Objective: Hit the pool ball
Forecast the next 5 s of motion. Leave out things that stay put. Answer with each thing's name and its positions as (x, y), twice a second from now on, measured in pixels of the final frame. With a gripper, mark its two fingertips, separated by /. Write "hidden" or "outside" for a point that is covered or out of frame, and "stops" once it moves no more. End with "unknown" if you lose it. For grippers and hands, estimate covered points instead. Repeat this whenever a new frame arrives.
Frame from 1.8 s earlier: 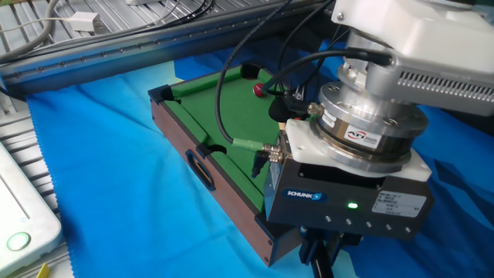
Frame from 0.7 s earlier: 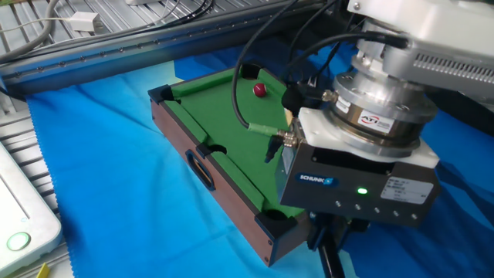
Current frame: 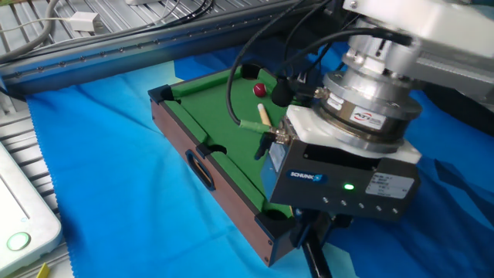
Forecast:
wooden pool cue with black handle: (289, 184) (282, 161) (283, 149) (279, 145) (278, 144) (284, 149) (294, 165) (298, 172) (286, 156) (275, 154) (268, 167)
red pool ball: (259, 90) (259, 87) (256, 82) (254, 80) (252, 79) (250, 78) (249, 78) (249, 79) hidden hidden hidden
Schunk parallel gripper: (296, 246)/(319, 248) (288, 219)/(308, 222) (286, 204)/(308, 207) (282, 200)/(303, 204) (279, 200)/(300, 204) (281, 205)/(303, 210) (284, 225)/(309, 232) (281, 232)/(305, 239) (264, 205)/(286, 212) (244, 197)/(264, 205) (239, 215)/(259, 222)

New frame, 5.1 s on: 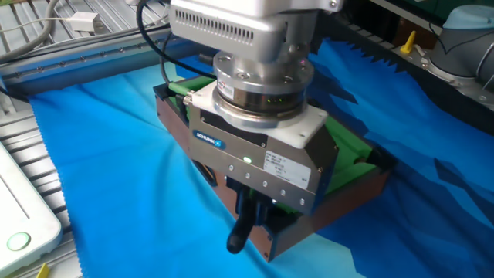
wooden pool cue with black handle: (266, 170) (267, 165) (279, 135) (281, 131) (285, 134) (284, 135) (286, 131) (298, 136) stops
miniature green pool table: (270, 149) (269, 154) (283, 146) (289, 142) (293, 140) stops
blue patterned cloth: (268, 170) (266, 173) (276, 168) (282, 166) (286, 165) stops
Schunk parallel gripper: (238, 219)/(258, 225) (237, 218)/(257, 225) (249, 184)/(268, 192) (252, 179)/(270, 187) (255, 180)/(273, 188) (254, 180)/(272, 188) (257, 176)/(275, 184) (257, 166)/(289, 185) (248, 159)/(296, 188) (242, 149)/(302, 181) (232, 149)/(300, 182)

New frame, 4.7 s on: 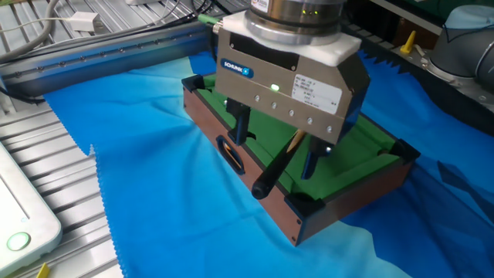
Schunk parallel gripper: (239, 144)/(305, 178) (227, 152)/(297, 185) (216, 157)/(295, 191) (213, 159)/(303, 194) (218, 156)/(307, 189) (229, 161)/(307, 187) (236, 162)/(302, 188) (247, 164)/(293, 186) (255, 167)/(292, 185) (262, 171)/(291, 184) (270, 175)/(290, 182)

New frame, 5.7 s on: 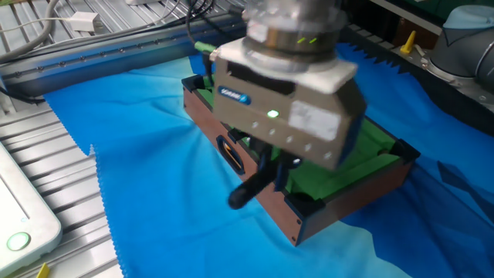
wooden pool cue with black handle: (299, 146) (281, 148) (276, 142) (281, 136) (286, 130) (294, 129) (296, 128) (288, 129) (283, 132) stops
Schunk parallel gripper: (260, 182)/(278, 192) (239, 178)/(253, 187) (229, 171)/(241, 181) (230, 167)/(241, 178) (231, 163)/(240, 174) (237, 158)/(247, 169) (241, 157)/(250, 167) (235, 160)/(245, 171) (232, 159)/(245, 172) (227, 151)/(251, 171) (215, 129)/(265, 161)

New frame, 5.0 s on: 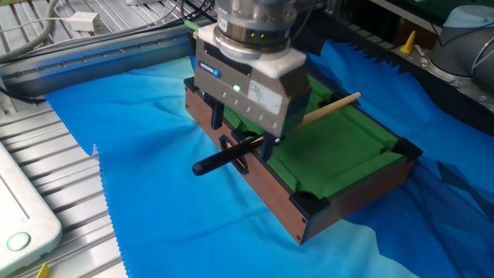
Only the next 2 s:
Schunk parallel gripper: (215, 129)/(265, 161) (220, 126)/(277, 154) (222, 130)/(283, 153) stops

